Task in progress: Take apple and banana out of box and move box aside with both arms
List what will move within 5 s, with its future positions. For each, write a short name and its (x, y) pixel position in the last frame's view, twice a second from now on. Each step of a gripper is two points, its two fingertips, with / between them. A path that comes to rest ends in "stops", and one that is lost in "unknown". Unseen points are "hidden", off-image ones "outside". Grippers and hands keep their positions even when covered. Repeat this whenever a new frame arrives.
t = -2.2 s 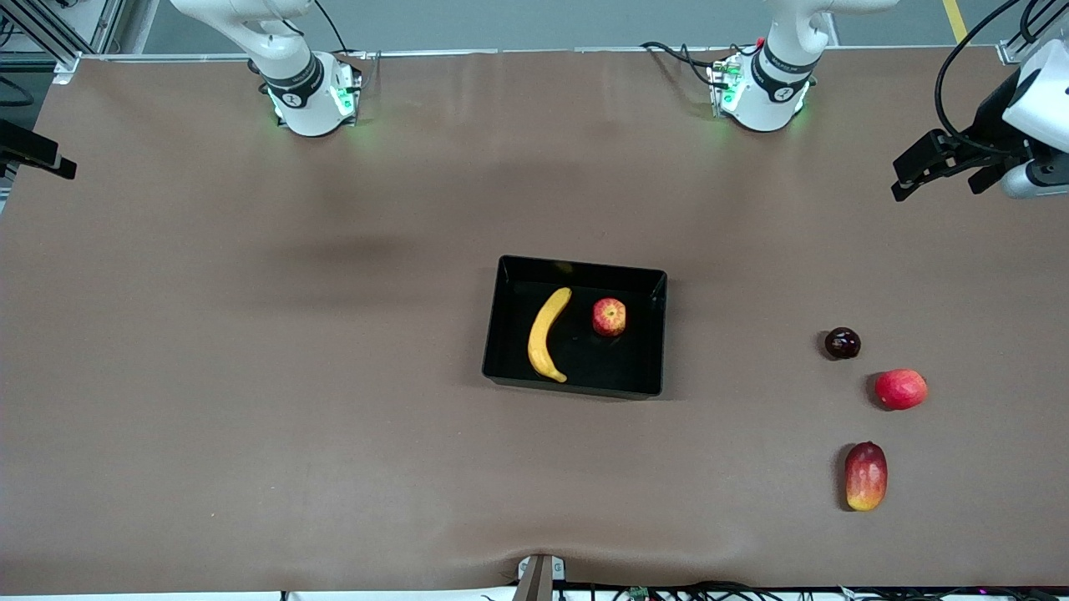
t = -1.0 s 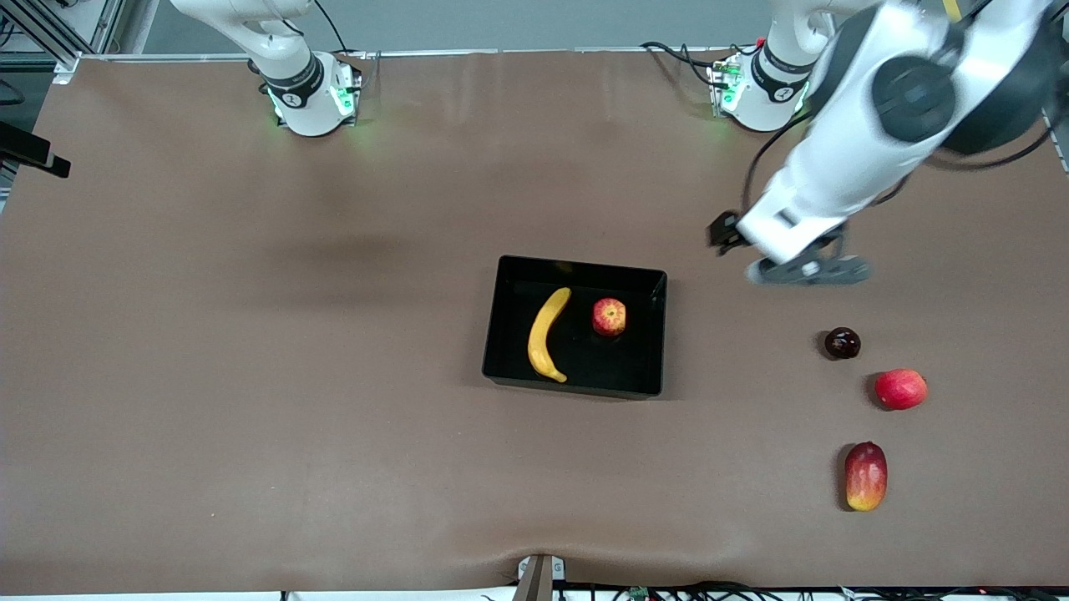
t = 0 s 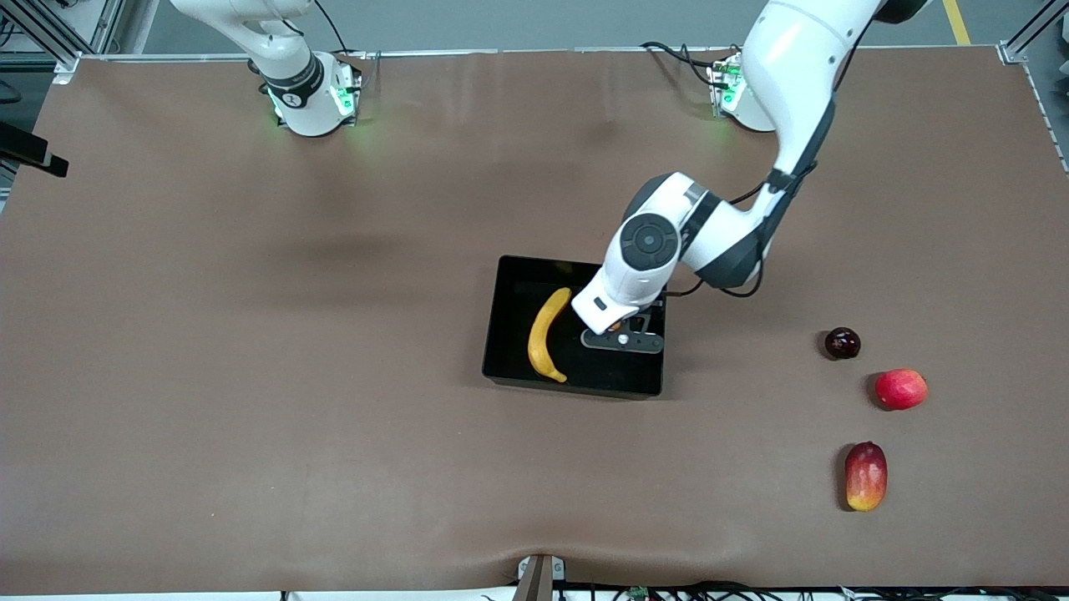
red-yellow apple: hidden hidden hidden (671, 339) (710, 349) (749, 359) (789, 370) stops
robot's left gripper: (589, 313)/(636, 317) (583, 314)/(626, 316) (588, 320)/(618, 321) (650, 331)/(686, 330) (762, 345)/(800, 347) (788, 365)/(822, 367) (780, 369)/(811, 370) (774, 369)/(811, 371) (770, 368)/(821, 372) (649, 330)/(700, 335) (554, 302)/(603, 308)

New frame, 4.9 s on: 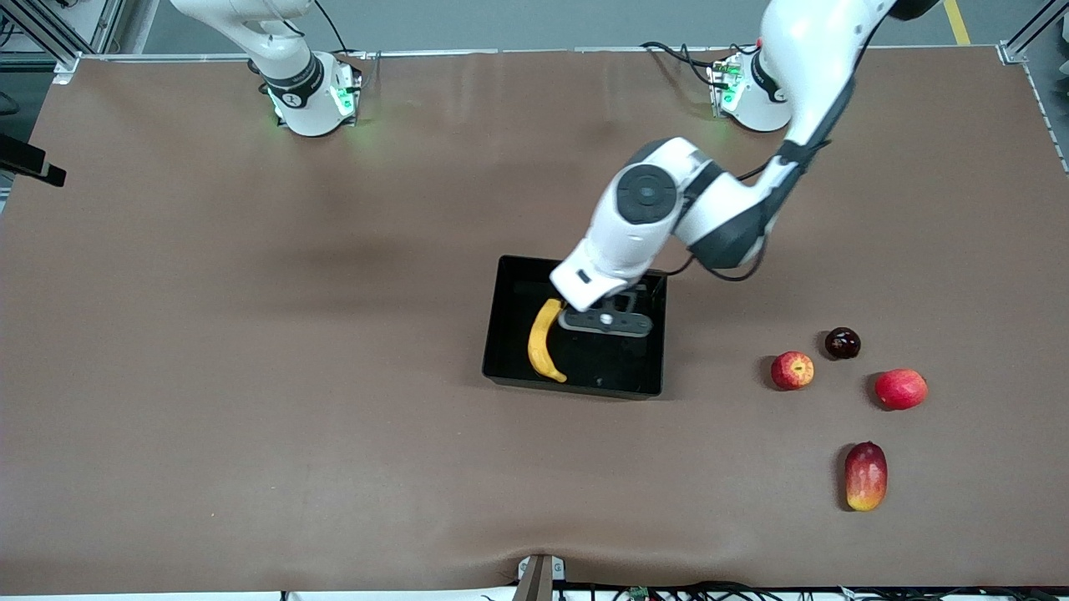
yellow banana: (545, 334) (545, 334) (545, 334) (545, 335) (547, 340) (572, 351) (670, 382) (785, 420) (816, 447) stops
black rectangular box: (575, 327) (575, 327) (575, 327) (575, 327) (575, 327) (575, 327) (575, 327) (575, 327) (575, 327) (555, 330) (523, 334)
robot's left gripper: (564, 303)/(614, 309) (532, 310)/(578, 320) (519, 317)/(562, 327) (532, 322)/(554, 328) (528, 331)/(545, 334) (535, 332)/(553, 335) (634, 352)/(655, 358) (787, 385)/(808, 394) (810, 420)/(826, 433) (808, 432)/(822, 445) (799, 422)/(813, 435)
robot's right gripper: outside/(62, 179) outside/(62, 179) (11, 187)/(73, 190) (56, 211)/(112, 215) (110, 228)/(161, 236) (197, 236)/(246, 247) (321, 268)/(370, 280) (427, 306)/(471, 316) (473, 318)/(510, 325) (488, 326)/(492, 326) (466, 322)/(469, 322)

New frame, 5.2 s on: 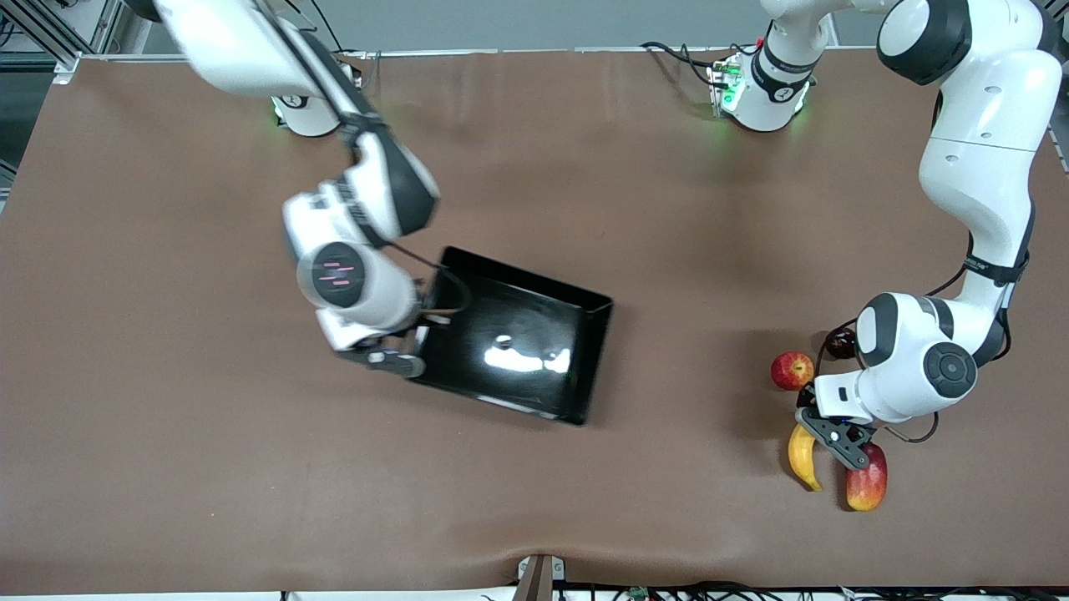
black rectangular box: (509, 336) (397, 318) (289, 317) (225, 319) stops
robot's left gripper: (801, 419)/(815, 432) (803, 415)/(820, 431) (809, 413)/(849, 448) (815, 409)/(863, 440) (801, 395)/(856, 416) (795, 378)/(852, 393) (812, 354)/(873, 368) (802, 348)/(864, 357) (820, 326)/(887, 330) (863, 300)/(935, 298) (878, 251)/(952, 248)
robot's right gripper: (425, 319)/(428, 320) (303, 304)/(307, 305) (198, 315)/(200, 315) (125, 323)/(127, 323) (136, 327)/(146, 327) (117, 335)/(156, 331) (39, 348)/(98, 335) outside/(57, 247) (34, 170)/(99, 180) (22, 176)/(87, 185) (20, 177)/(85, 185)

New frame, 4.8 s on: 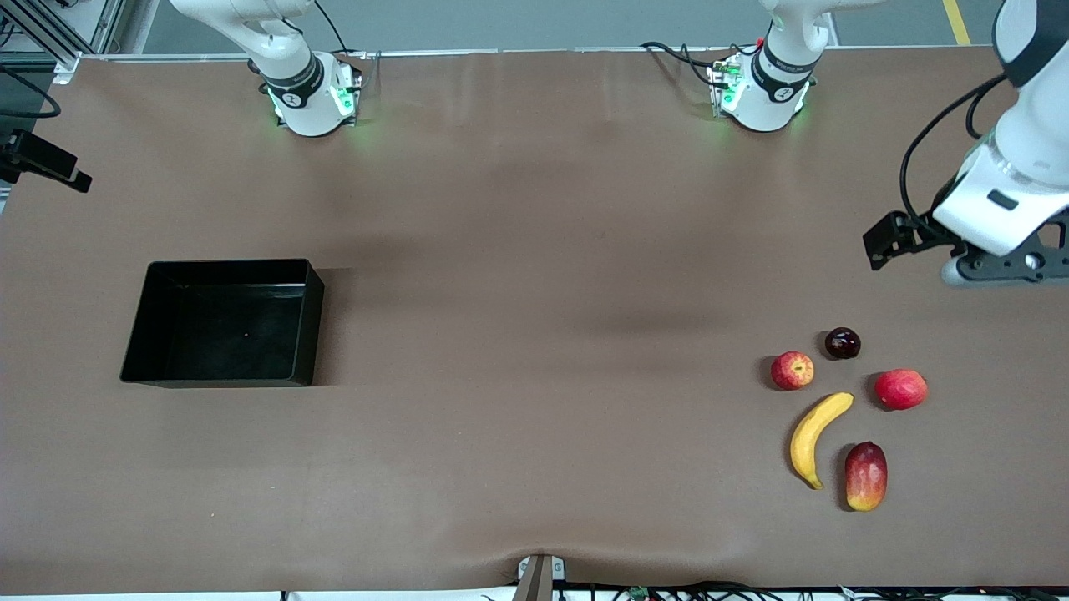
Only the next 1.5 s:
robot's left gripper: (874, 264)/(949, 260) (881, 227)/(956, 225) (885, 208)/(958, 210) (890, 209)/(964, 210)

